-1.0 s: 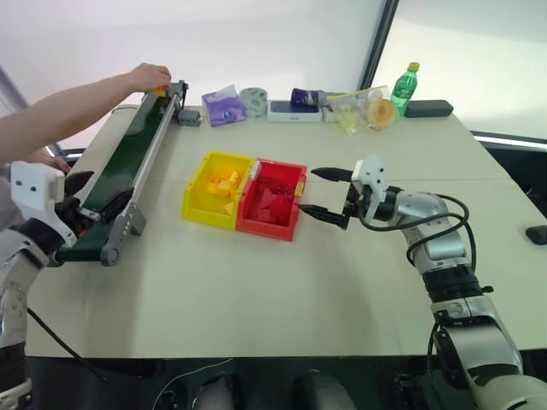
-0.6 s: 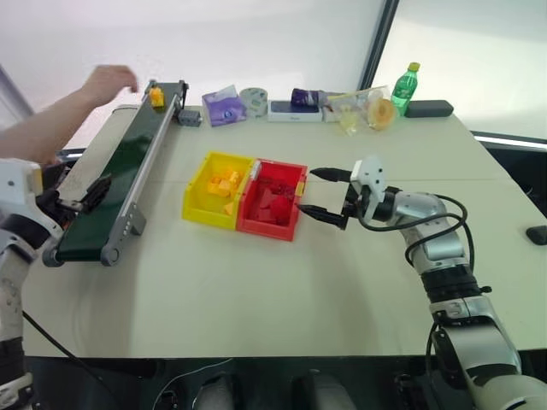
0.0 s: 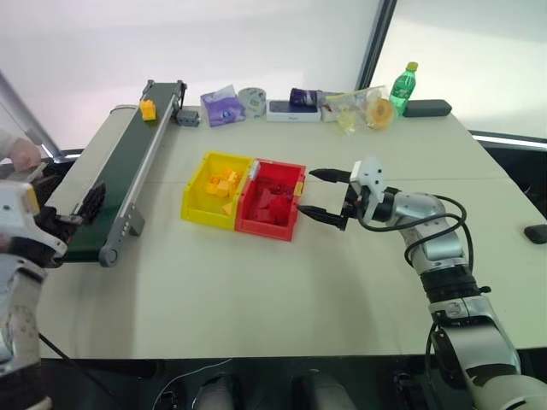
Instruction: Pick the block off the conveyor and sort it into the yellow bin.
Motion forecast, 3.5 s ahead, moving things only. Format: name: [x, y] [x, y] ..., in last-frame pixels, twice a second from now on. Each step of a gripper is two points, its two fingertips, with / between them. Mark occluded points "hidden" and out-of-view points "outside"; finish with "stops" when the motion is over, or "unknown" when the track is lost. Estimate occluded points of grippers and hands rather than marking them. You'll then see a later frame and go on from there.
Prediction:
yellow toy block: [148, 109] [144, 121] [136, 136] [126, 153] [116, 170] [111, 176] [146, 146] [212, 157]
left gripper: [60, 176]/[103, 183] [23, 224]/[78, 218] [18, 216]/[75, 209] [45, 202]/[95, 198] [73, 189]/[115, 188] [96, 174]/[131, 175] [135, 143]/[161, 146] [202, 155]/[225, 157]
right gripper: [309, 173]/[297, 207] [306, 174]/[294, 208] [305, 175]/[294, 210] [302, 174]/[291, 210] [299, 173]/[289, 209] [297, 172]/[287, 209] [301, 171]/[289, 207] [309, 168]/[295, 202]

